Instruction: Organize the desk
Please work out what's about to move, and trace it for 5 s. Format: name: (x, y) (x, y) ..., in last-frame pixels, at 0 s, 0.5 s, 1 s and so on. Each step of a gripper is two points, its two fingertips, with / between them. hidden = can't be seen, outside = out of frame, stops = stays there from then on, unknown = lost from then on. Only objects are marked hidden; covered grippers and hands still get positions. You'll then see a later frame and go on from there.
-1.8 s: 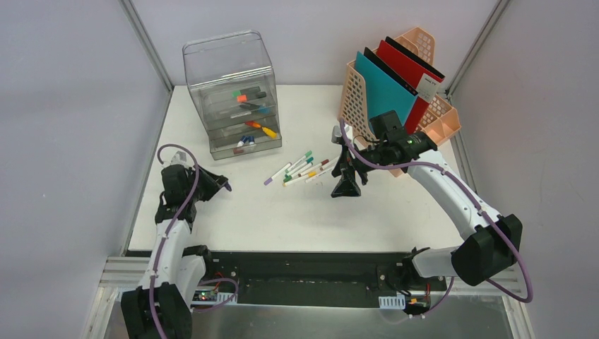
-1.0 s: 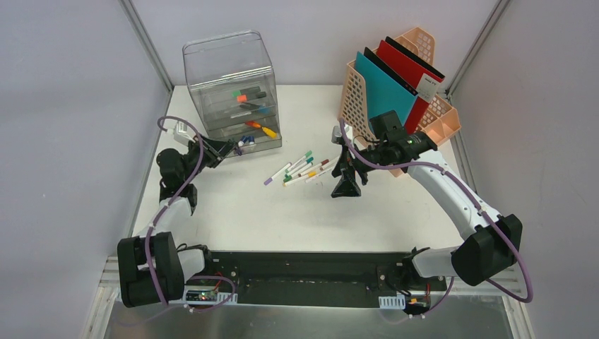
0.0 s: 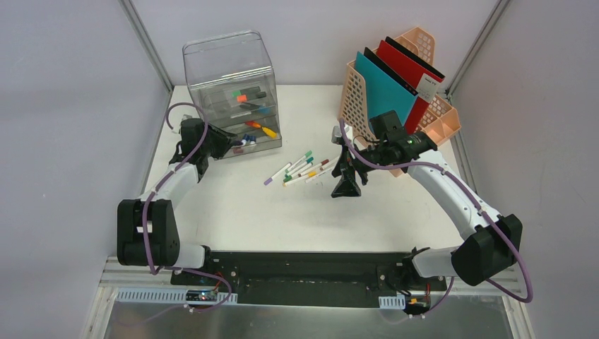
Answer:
clear drawer with small tools: (243, 139) (243, 139) (243, 139) (243, 139) (243, 139) (243, 139) (243, 137) (243, 134) (241, 123) (239, 119) (239, 117)
robot's left gripper: (232, 141)/(235, 135) (232, 136)/(236, 130) (227, 150)/(242, 143) (235, 159)/(250, 154) (257, 171)/(263, 169) (253, 165)/(253, 165) (248, 158)/(248, 158) (247, 154)/(247, 154) (247, 136)/(247, 135) (247, 132)/(250, 126) (242, 138)/(242, 138)

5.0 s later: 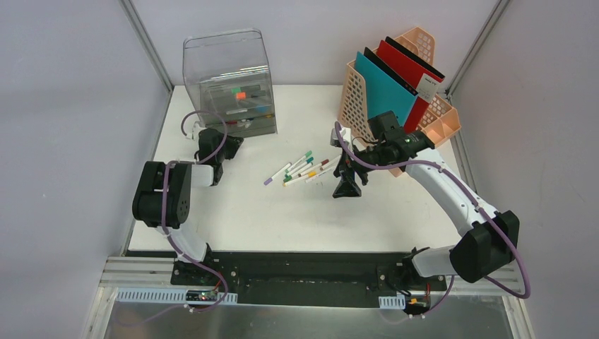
clear plastic drawer: (240, 122) (240, 121) (240, 120) (240, 120) (240, 119) (240, 118) (240, 118) (240, 119) (241, 126) (242, 137) (242, 138)
robot's left gripper: (242, 138)/(242, 138) (242, 128)/(245, 122) (241, 135)/(244, 129) (243, 136)/(245, 130) (244, 133)/(246, 127) (242, 134)/(243, 127) (242, 131)/(244, 124) (244, 125)/(244, 124) (245, 135)/(245, 135) (247, 154)/(247, 150) (246, 170)/(248, 166)

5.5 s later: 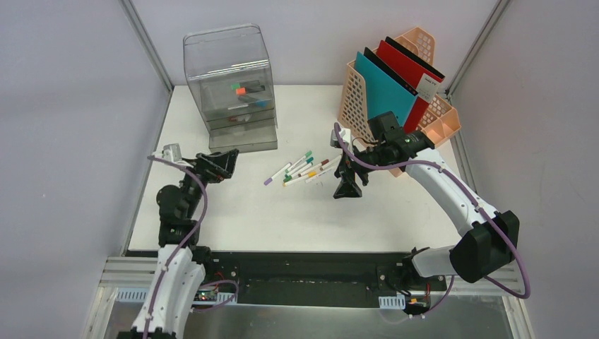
robot's left gripper: (220, 152)/(236, 149) (229, 163)/(241, 157) (259, 172)/(275, 167) (264, 172)/(284, 177) (276, 170)/(285, 174) (277, 172)/(282, 175) (277, 174)/(280, 176) (278, 175)/(278, 175) (273, 175)/(273, 175) (277, 173)/(281, 174) (277, 182)/(285, 183)

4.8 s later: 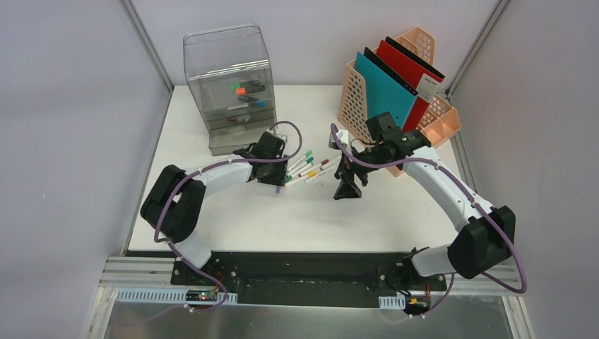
purple-capped marker: (282, 178) (282, 178) (282, 178) (279, 181) hidden hidden hidden hidden hidden (258, 134) (258, 134)
robot's left gripper: (276, 182)/(284, 183) (277, 184)/(283, 186) (278, 185)/(284, 187) (280, 184)/(280, 184) (275, 169)/(275, 169) (259, 141)/(259, 141) (245, 124)/(251, 129) (248, 129)/(267, 138) (261, 136)/(285, 145) (245, 148)/(269, 159) (243, 152)/(267, 164)
robot's right gripper: (334, 197)/(335, 178) (334, 197)/(335, 179) (334, 198)/(336, 179) (334, 198)/(336, 179) (335, 198)/(336, 179) (335, 198)/(336, 179) (335, 198)/(336, 179) (335, 198)/(336, 179) (336, 202)/(336, 177) (342, 204)/(332, 179) (335, 177)/(327, 156)

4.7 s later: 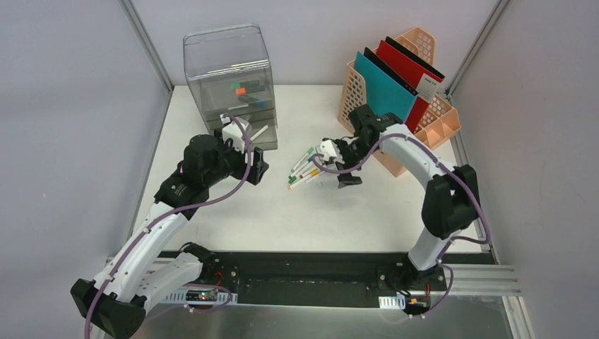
robot's left gripper: (243, 152)/(268, 164) (243, 152)/(267, 164) (242, 152)/(267, 164) (242, 152)/(267, 164) (242, 152)/(267, 164) (242, 152)/(267, 164) (242, 151)/(266, 164) (242, 151)/(266, 164) (242, 151)/(266, 164) (242, 152)/(267, 165) (272, 163)/(289, 170)
robot's right gripper: (339, 187)/(329, 163) (335, 178)/(329, 160) (326, 177)/(323, 166) (326, 177)/(323, 168) (326, 182)/(322, 171) (335, 178)/(332, 165) (339, 175)/(337, 163) (339, 172)/(337, 159) (340, 170)/(339, 168) (338, 168)/(338, 168) (332, 173)/(332, 173)

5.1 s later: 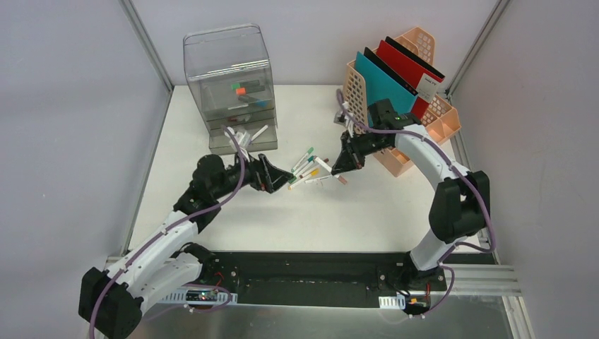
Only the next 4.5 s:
brown-capped marker: (331, 170) (328, 165) (328, 170) (324, 168) (299, 159) (252, 145) (237, 141) (247, 124) stops
robot's left gripper: (278, 168)/(293, 174) (307, 164)/(318, 166) (319, 156)/(325, 157) (323, 157)/(323, 157) (295, 150)/(295, 150) (240, 138)/(241, 138) (229, 140)/(228, 137) (232, 131)/(231, 115) (238, 135)/(245, 128) (274, 170)/(289, 172)
robot's right gripper: (332, 172)/(332, 172) (329, 167)/(329, 167) (328, 172)/(328, 172) (328, 172)/(328, 172) (331, 177)/(330, 172) (332, 178)/(332, 172) (332, 178)/(332, 172) (334, 178)/(334, 170) (343, 186)/(341, 167) (349, 198)/(345, 169)

